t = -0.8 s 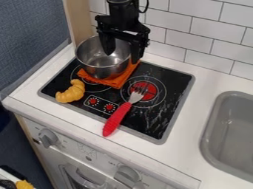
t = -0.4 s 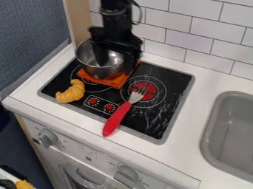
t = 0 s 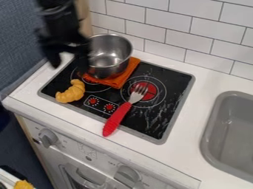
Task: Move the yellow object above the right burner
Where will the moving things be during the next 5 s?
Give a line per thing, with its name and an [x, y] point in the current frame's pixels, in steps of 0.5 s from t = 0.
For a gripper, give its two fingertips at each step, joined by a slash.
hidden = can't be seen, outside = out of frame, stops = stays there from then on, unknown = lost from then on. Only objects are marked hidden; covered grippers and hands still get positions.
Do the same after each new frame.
yellow toy croissant: [72, 93] [73, 93] [75, 93] [75, 91] [72, 95] [77, 77] [146, 63] [164, 75] [168, 80] stops
black robot gripper: [56, 67]/[81, 76] [59, 78]/[83, 87] [62, 89]/[85, 98] [67, 90]/[87, 98] [66, 94]/[85, 102] [74, 76]/[94, 85] [143, 63]/[162, 70] [159, 74]/[177, 82] [161, 79]/[181, 89] [161, 75]/[185, 85] [155, 53]/[184, 63]

